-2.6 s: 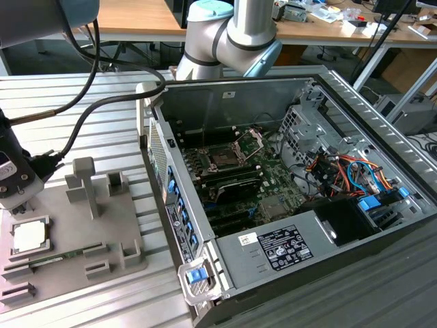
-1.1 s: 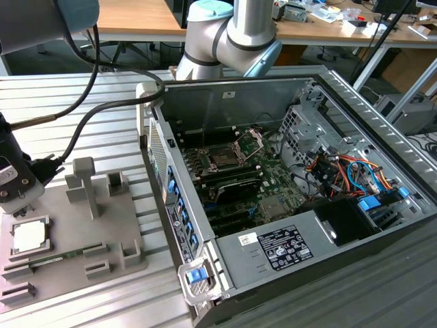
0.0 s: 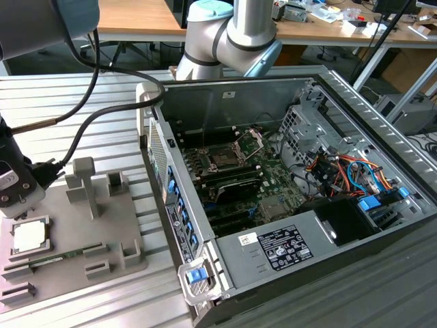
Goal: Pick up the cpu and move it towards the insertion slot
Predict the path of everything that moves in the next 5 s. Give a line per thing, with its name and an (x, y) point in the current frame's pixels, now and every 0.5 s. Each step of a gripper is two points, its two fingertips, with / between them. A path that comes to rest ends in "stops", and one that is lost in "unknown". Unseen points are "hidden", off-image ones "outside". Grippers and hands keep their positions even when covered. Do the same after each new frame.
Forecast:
gripper: (37, 221)/(37, 221) (37, 222)/(37, 222) (38, 223)/(37, 223) (38, 224)/(38, 224) (38, 225)/(38, 225) (38, 226)/(38, 226) (39, 227)/(38, 227) (39, 228)/(39, 228) stops

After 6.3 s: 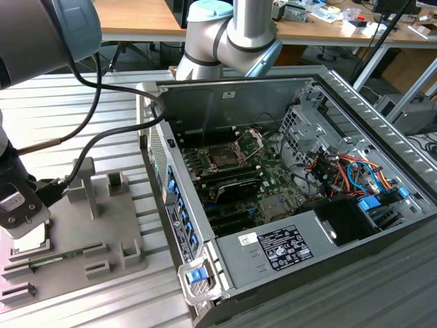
gripper: (41, 234)/(41, 234) (41, 235)/(41, 235) (42, 235)/(41, 236) (42, 236)/(42, 237) (42, 237)/(42, 237) (43, 238)/(42, 239) (43, 239)/(43, 240) stops

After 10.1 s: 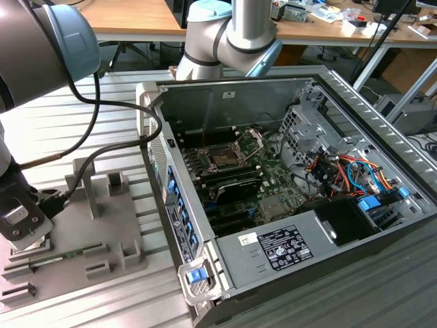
gripper: (43, 242)/(42, 242) (55, 238)/(28, 246) (58, 237)/(25, 246) (58, 237)/(25, 246) stops

